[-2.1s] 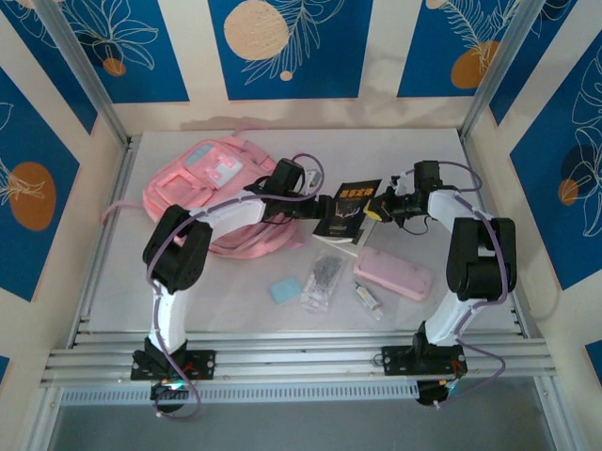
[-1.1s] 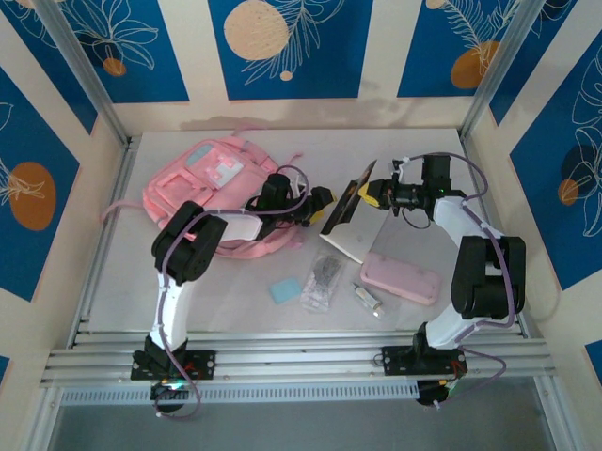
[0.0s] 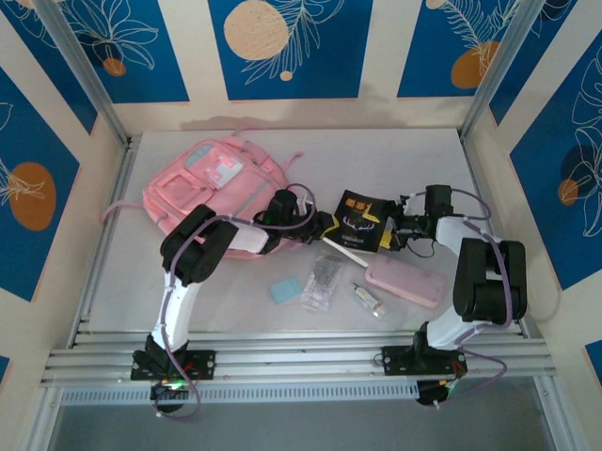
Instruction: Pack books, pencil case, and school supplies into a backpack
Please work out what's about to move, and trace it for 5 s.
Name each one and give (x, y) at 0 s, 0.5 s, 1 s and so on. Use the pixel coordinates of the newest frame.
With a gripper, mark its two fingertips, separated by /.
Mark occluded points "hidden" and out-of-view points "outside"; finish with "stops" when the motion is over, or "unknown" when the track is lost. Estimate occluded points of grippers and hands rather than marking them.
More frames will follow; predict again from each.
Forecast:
black book with orange title: (359, 225) (343, 209) (324, 191) (305, 173) (300, 173) (301, 182) (307, 183) (314, 187) (320, 192) stops
robot's left gripper: (341, 224)/(342, 222) (340, 198)/(341, 197) (313, 170)/(315, 168) (299, 173)/(300, 170) (284, 183)/(288, 178) (267, 189)/(278, 181) (265, 201)/(277, 186) (282, 193)/(288, 176) (289, 191)/(293, 175) (292, 196)/(296, 179) (296, 198)/(301, 181)
robot's right gripper: (368, 214)/(378, 234) (380, 201)/(397, 226) (335, 182)/(343, 208) (314, 168)/(308, 188) (311, 167)/(306, 182) (311, 173)/(309, 188) (314, 182)/(319, 196) (318, 186)/(324, 199) (322, 188)/(327, 202) stops

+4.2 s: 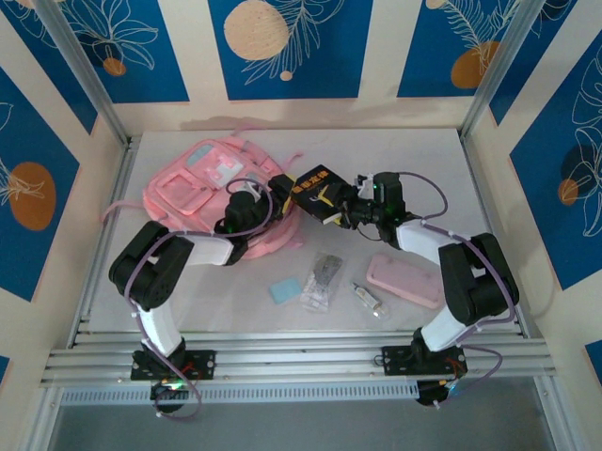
black book with orange title: (322, 194) (320, 192) (319, 191) (317, 190) (315, 190) (322, 188) (342, 185) (352, 182) (357, 181) (361, 182) (362, 185)
robot's left gripper: (290, 193)/(294, 176) (293, 200)/(298, 183) (301, 186)/(303, 179) (303, 183)/(303, 180) (299, 185)/(300, 182) (297, 187)/(298, 178) (275, 194)/(291, 185) (241, 215)/(268, 221) (250, 219)/(250, 220) (258, 196)/(258, 196) (260, 188)/(263, 189)
robot's right gripper: (324, 189)/(329, 203) (325, 189)/(331, 203) (323, 188)/(329, 202) (324, 187)/(329, 203) (326, 186)/(332, 208) (334, 199)/(334, 201) (357, 194)/(358, 197) (367, 194)/(369, 197) (374, 193)/(375, 196) (381, 193)/(383, 196) (378, 200)/(380, 203)

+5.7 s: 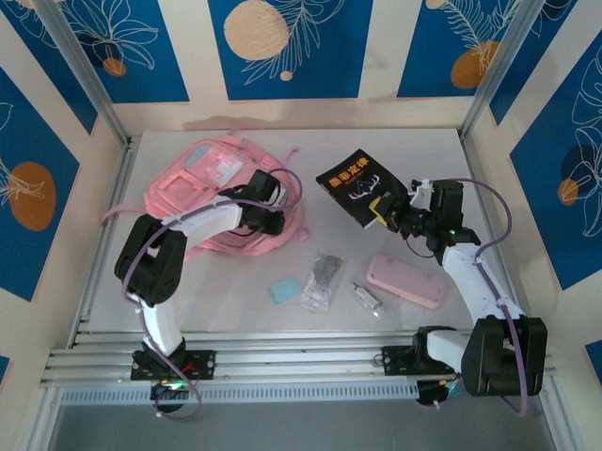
black book with orange title: (361, 187) (361, 187) (358, 188) (343, 195) (293, 196) (260, 192) hidden hidden hidden hidden hidden
pink backpack: (224, 195) (224, 195) (225, 195) (230, 195) (238, 194) (240, 194) (247, 193) (246, 193) (243, 193) (245, 191) (255, 185)
robot's left gripper: (274, 222)/(280, 224) (278, 218)/(281, 219) (279, 215)/(279, 215) (273, 189)/(273, 189) (281, 160)/(281, 160) (282, 163)/(282, 163) (279, 166)/(280, 166) (231, 208)/(253, 200) (197, 249)/(219, 234) (204, 232)/(221, 216) (225, 209)/(225, 209)
robot's right gripper: (378, 201)/(380, 204) (378, 201)/(380, 204) (379, 201)/(380, 204) (368, 205)/(369, 208) (309, 208)/(311, 211) (267, 194)/(270, 199) (323, 183)/(337, 194) (310, 216)/(327, 220) (291, 229)/(309, 231) (279, 235)/(297, 236) (252, 254)/(267, 248)

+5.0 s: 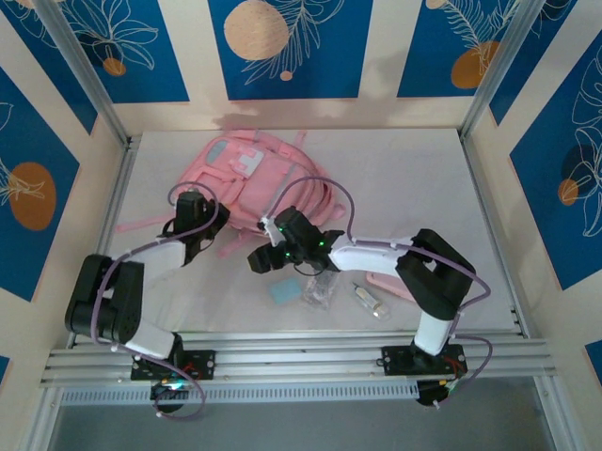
pink backpack: (256, 185) (263, 187) (268, 187) (281, 187) (292, 189) (294, 189) (295, 184) (289, 185) (289, 187) (290, 189) (286, 184)
robot's left gripper: (225, 208)/(225, 207) (232, 205)/(233, 205) (238, 204)/(238, 204) (247, 205)/(247, 205) (258, 207)/(258, 207) (252, 194)/(253, 194) (230, 193)/(249, 174) (238, 218)/(249, 199) (256, 207)/(256, 207) (247, 203)/(247, 203) (247, 203)/(248, 202)
robot's right gripper: (251, 253)/(266, 246) (244, 236)/(260, 230) (255, 220)/(255, 220) (271, 231)/(272, 231) (294, 250)/(295, 249) (330, 254)/(331, 253) (290, 230)/(291, 230) (256, 229)/(257, 229) (289, 247)/(290, 246) (347, 233)/(348, 233) (367, 180)/(368, 180)

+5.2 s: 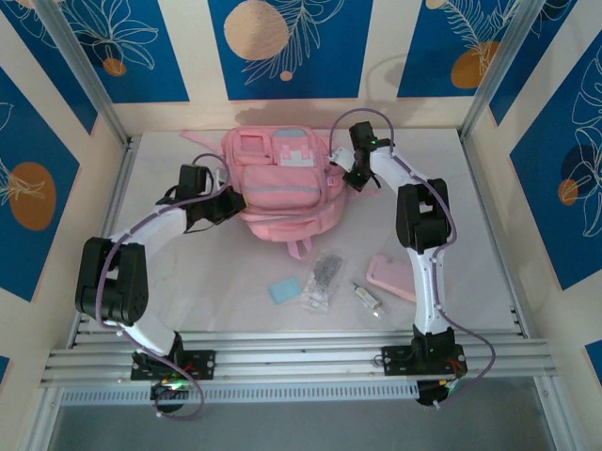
pink backpack: (285, 182) (284, 185) (280, 190) (275, 190) (270, 191) (266, 192) (268, 190) (276, 186) stops
robot's left gripper: (245, 202)/(246, 202) (235, 204)/(240, 201) (208, 213)/(232, 198) (229, 244)/(250, 226) (202, 210)/(228, 194) (213, 234)/(230, 224) (225, 231)/(237, 223) (218, 201)/(236, 193) (217, 201)/(240, 196) (266, 215)/(287, 216) (280, 217)/(300, 215)
robot's right gripper: (361, 176)/(362, 175) (354, 178)/(363, 170) (320, 189)/(342, 180) (307, 218)/(318, 220) (282, 217)/(297, 216) (302, 188)/(318, 183) (297, 198)/(311, 195) (287, 211)/(301, 211) (319, 194)/(334, 201) (321, 189)/(321, 190) (319, 183)/(320, 184)

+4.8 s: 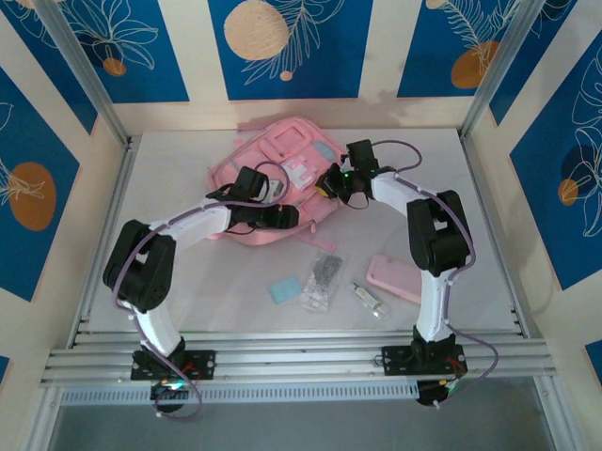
pink backpack: (277, 182) (277, 181) (277, 179) (278, 177) (279, 176) (280, 176) (280, 177) (284, 178) (290, 179) (294, 182) (298, 184)
robot's left gripper: (276, 218)/(297, 218) (292, 216)/(305, 214) (295, 212)/(300, 211) (296, 205)/(305, 205) (298, 202)/(301, 202) (293, 203)/(293, 203) (272, 215)/(272, 215) (270, 209)/(270, 209) (291, 203)/(291, 203) (293, 210)/(293, 210) (252, 206)/(252, 206)
robot's right gripper: (320, 183)/(320, 184) (319, 182)/(320, 183) (319, 179)/(320, 179) (319, 179)/(319, 179) (320, 177)/(320, 178) (322, 178)/(323, 179) (325, 179)/(325, 179) (326, 175)/(331, 180) (315, 187)/(323, 200) (306, 196)/(306, 197) (319, 194)/(320, 195)

